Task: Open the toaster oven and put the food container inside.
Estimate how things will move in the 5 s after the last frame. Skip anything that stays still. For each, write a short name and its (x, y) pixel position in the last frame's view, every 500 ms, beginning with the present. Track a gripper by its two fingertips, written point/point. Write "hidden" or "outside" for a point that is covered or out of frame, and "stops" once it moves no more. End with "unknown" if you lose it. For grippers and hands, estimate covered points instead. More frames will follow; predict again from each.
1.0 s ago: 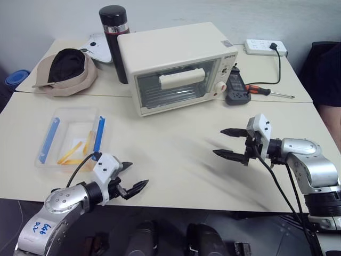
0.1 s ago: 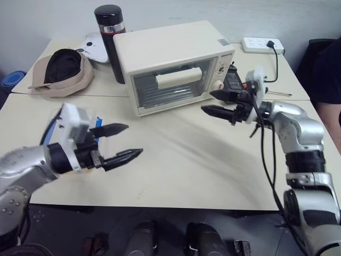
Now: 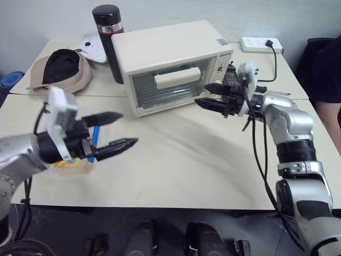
glass toaster oven door with white handle: (171, 84) (168, 91) (164, 98) (164, 111) (167, 123) (167, 127) stops
clear food container with blue clips: (66, 141) (61, 145) (57, 148) (54, 150) (55, 149) (54, 149) (55, 147) (56, 146) (58, 142) (47, 141) (86, 149)
left gripper: (123, 115)/(138, 139) (122, 101)/(137, 123) (120, 87)/(136, 108) (127, 97)/(137, 111) (143, 132)/(146, 135) (104, 165)/(113, 163) (40, 196)/(60, 185) (30, 187)/(44, 178) (56, 153)/(56, 166) (40, 164)/(42, 171) (62, 150)/(58, 155)
right gripper: (204, 86)/(194, 100) (197, 92)/(190, 109) (190, 98)/(186, 117) (194, 110)/(189, 130) (210, 123)/(204, 142) (207, 121)/(206, 143) (182, 114)/(187, 138) (174, 115)/(183, 140) (184, 122)/(191, 147) (197, 120)/(202, 147) (220, 123)/(223, 148)

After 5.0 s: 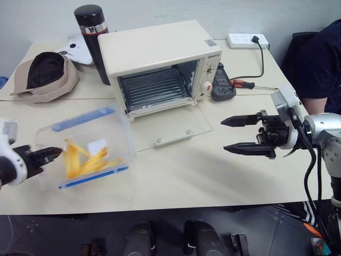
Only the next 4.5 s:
glass toaster oven door with white handle: (167, 127) (169, 127) (174, 127) (169, 127) (169, 127) (169, 127) (169, 127) (167, 127) (166, 127) (159, 90)
clear food container with blue clips: (86, 149) (161, 110) (169, 111) (167, 110) (166, 113) (165, 103) (163, 94) (158, 86) (156, 86) (155, 86)
left gripper: (62, 150)/(58, 155) (133, 118)/(130, 122) (146, 108)/(143, 113) (140, 92)/(143, 94) (145, 148)/(148, 150) (147, 130)/(150, 133) (149, 113)/(152, 115) (144, 101)/(148, 105) (118, 110)/(129, 136) (92, 99)/(107, 122)
right gripper: (220, 123)/(223, 148) (225, 131)/(224, 155) (224, 122)/(220, 145) (219, 121)/(213, 143) (196, 135)/(196, 138) (192, 127)/(192, 129) (188, 119)/(188, 121) (197, 121)/(196, 122) (202, 134)/(201, 136) (221, 81)/(213, 88)

